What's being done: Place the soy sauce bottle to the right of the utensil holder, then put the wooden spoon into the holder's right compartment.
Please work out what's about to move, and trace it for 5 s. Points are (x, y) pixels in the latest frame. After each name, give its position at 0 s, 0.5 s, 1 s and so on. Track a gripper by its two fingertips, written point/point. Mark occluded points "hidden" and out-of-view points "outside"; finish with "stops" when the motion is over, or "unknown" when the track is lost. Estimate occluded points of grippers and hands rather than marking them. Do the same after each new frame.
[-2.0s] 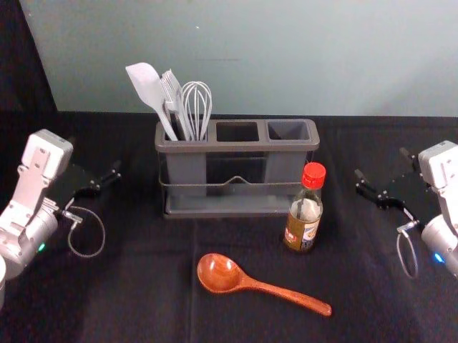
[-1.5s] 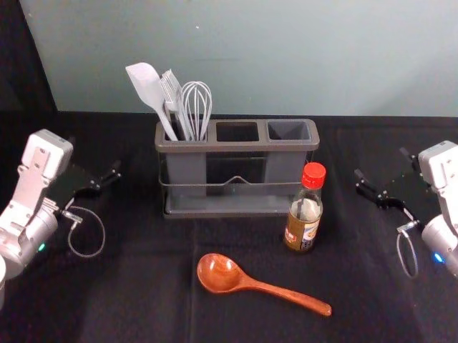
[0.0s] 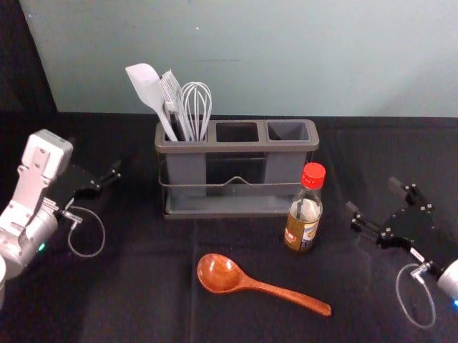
soy sauce bottle with red cap: (304, 209) (304, 209) (304, 209) (304, 209) (306, 209) (336, 199) (356, 184) (347, 176) (339, 168) (332, 163) (330, 163)
robot's right gripper: (350, 207)/(391, 183) (321, 207)/(360, 179) (294, 192)/(333, 164) (284, 182)/(315, 161) (297, 179)/(312, 168) (328, 169)/(344, 159) (350, 152)/(366, 143) (349, 139)/(363, 130) (331, 134)/(345, 126) (325, 131)/(339, 123) (323, 132)/(337, 124)

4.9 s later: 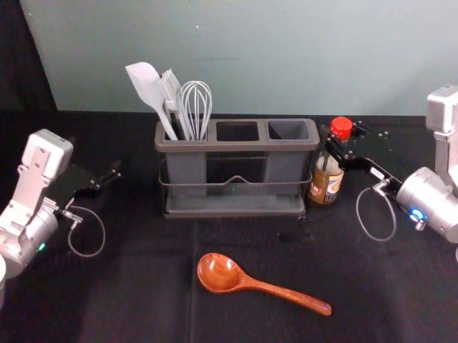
robot's right gripper: (323, 131)/(337, 124) (321, 133)/(347, 119) (327, 132)/(365, 111) (332, 148)/(370, 121) (307, 199)/(339, 162) (276, 247)/(299, 206) (250, 268)/(272, 227) (226, 283)/(247, 241) (215, 291)/(235, 248) (209, 293)/(228, 250) (206, 295)/(225, 252)

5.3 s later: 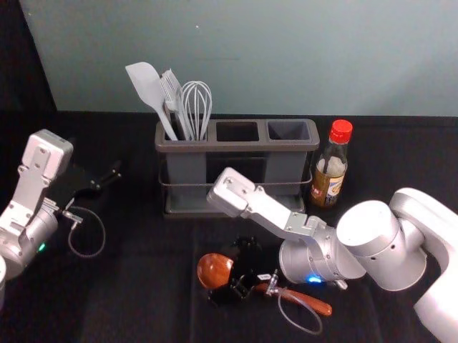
wooden spoon: (260, 284) (260, 285) (260, 286) (263, 281) (270, 257) (284, 218) (300, 180) (316, 145) (327, 113) (319, 91) (311, 70)
robot's right gripper: (206, 296)/(225, 253) (203, 299)/(222, 256) (203, 299)/(220, 259) (207, 295)/(223, 259) (213, 264)/(231, 228) (228, 211)/(253, 179) (254, 151)/(285, 126) (288, 105)/(323, 87) (298, 77)/(335, 61) (293, 55)/(329, 42) (285, 27)/(323, 15)

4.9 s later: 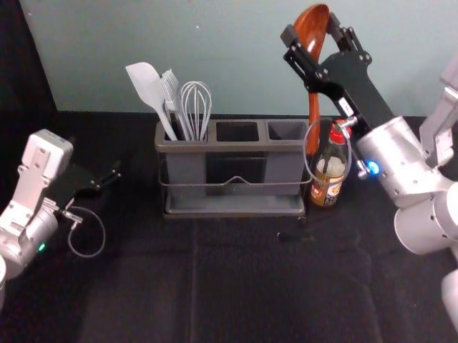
wooden spoon: (313, 74) (304, 51) (290, 54) (285, 73) (284, 87) (284, 101) (283, 115) (279, 132) stops
robot's right gripper: (286, 35)/(324, 23) (280, 11)/(318, 1) (265, 14)/(302, 5) (261, 26)/(296, 19) (256, 45)/(291, 37) (257, 60)/(291, 51) (256, 72)/(290, 63) (260, 76)/(301, 66) (263, 72)/(303, 63) (281, 77)/(324, 64) (315, 109)/(358, 94)

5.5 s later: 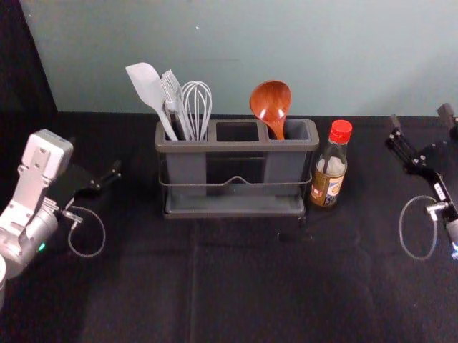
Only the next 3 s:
robot's right gripper: (387, 122)/(438, 109) (383, 133)/(433, 119) (363, 134)/(407, 118) (349, 133)/(392, 116) stops

